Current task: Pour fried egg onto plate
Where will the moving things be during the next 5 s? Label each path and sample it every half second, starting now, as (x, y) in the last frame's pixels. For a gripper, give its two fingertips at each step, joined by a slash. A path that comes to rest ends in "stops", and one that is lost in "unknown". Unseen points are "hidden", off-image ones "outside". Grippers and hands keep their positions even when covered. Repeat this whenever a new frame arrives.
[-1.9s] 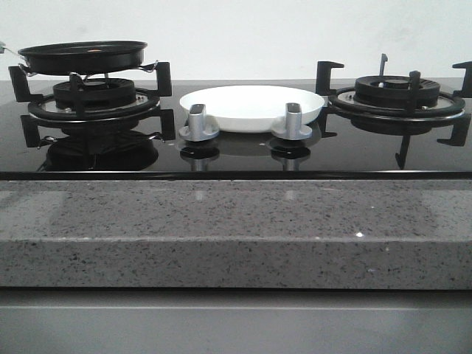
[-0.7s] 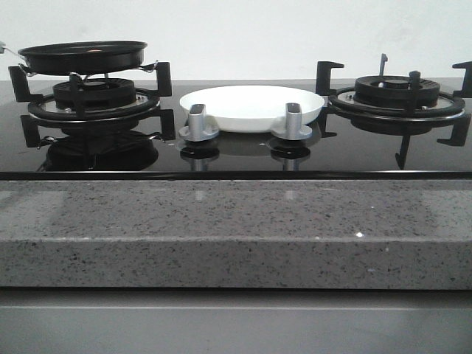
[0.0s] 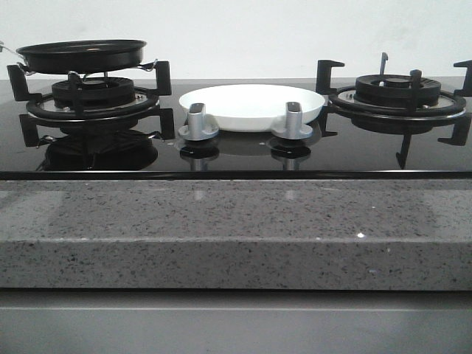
white plate: (251, 108) (251, 108) (251, 108) (251, 108) (251, 108) (251, 108) (251, 108) (253, 108) (253, 99) (247, 68) (242, 69)
robot's right gripper: outside outside outside outside outside (382, 38)/(415, 36) (330, 80)/(356, 80) (318, 97)/(337, 98) (323, 90)/(325, 90) (322, 54)/(324, 54) (323, 40)/(325, 40)

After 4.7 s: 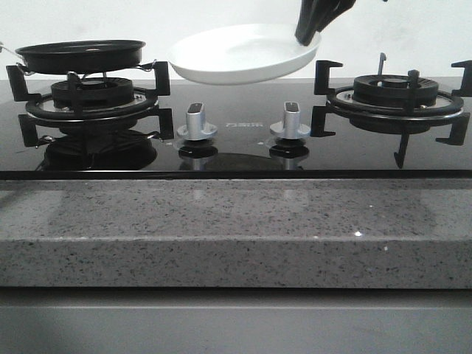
white plate: (244, 55) (240, 79) (236, 104) (235, 114) stops
black frying pan: (82, 57) (82, 57) (82, 57) (82, 57) (82, 57) (82, 57) (82, 57) (83, 56) (90, 48) (115, 13) (144, 14)
fried egg: (93, 53) (93, 53) (93, 53) (93, 53) (93, 53) (93, 53) (93, 53) (93, 53) (100, 45) (125, 11) (156, 18)
robot's right gripper: (320, 36)/(322, 37) (322, 62)/(324, 63) (327, 87)/(329, 87) stops

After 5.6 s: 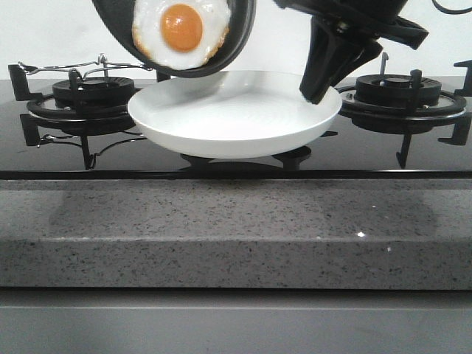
black frying pan: (174, 21) (183, 14) (183, 9) (145, 11) (106, 12) (94, 25) (89, 42) (86, 55) stops
fried egg: (181, 29) (211, 71) (235, 106) stops
robot's left gripper: outside outside outside outside outside outside outside outside (1, 39)/(7, 1) outside outside

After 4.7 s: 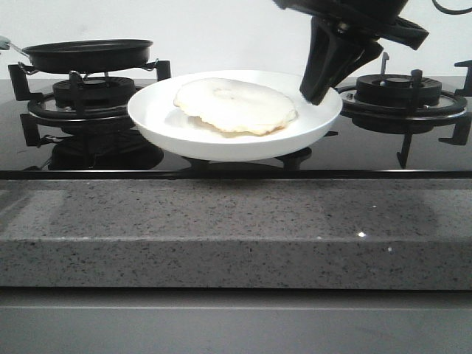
white plate: (235, 116) (235, 116) (235, 116) (235, 113) (238, 98) (241, 83) (243, 86) (245, 102) (245, 107) stops
fried egg: (235, 106) (235, 106) (235, 106) (236, 104) (239, 90) (241, 77) (243, 81) (243, 96) (243, 101) stops
robot's right gripper: (329, 90)/(331, 91) (329, 90)/(331, 91) (329, 90)/(331, 91) (329, 90)/(331, 91) (329, 90)/(331, 91) (328, 83)/(330, 83) (322, 46)/(324, 46) (317, 92)/(319, 92) (322, 81)/(333, 84) (334, 48)/(334, 48) outside

